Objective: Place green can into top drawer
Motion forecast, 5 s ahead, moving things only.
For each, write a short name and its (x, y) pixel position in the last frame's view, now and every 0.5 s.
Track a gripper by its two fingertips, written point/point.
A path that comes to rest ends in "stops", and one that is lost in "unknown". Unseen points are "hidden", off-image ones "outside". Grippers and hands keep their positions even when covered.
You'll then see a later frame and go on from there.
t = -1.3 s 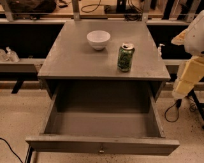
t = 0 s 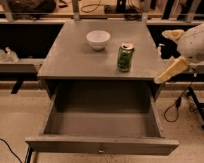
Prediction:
green can: (126, 57) (126, 57) (126, 57) (126, 57) (126, 57) (125, 59) (124, 63) (123, 67) (120, 84) (112, 90) (102, 101)
robot gripper: (156, 81)/(163, 33) (146, 71)/(157, 30) (136, 61)/(152, 27) (126, 56)/(145, 28) (120, 59)/(137, 37) (114, 60)/(128, 42) (113, 63)/(123, 46) (113, 66)/(119, 51) (108, 83)/(113, 68) (102, 89)/(106, 75) (92, 100)/(96, 87)

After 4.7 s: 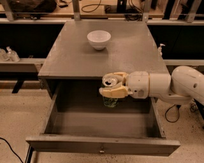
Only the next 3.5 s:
green can: (110, 92) (98, 106) (91, 114) (86, 114) (84, 112) (84, 111) (85, 113) (86, 115)
robot gripper: (100, 91)/(104, 77) (88, 105)/(91, 91) (82, 113)/(85, 100) (78, 114)/(81, 101) (76, 112)/(80, 99) (76, 112)/(80, 97) (76, 115)/(83, 95) (76, 118)/(85, 92)

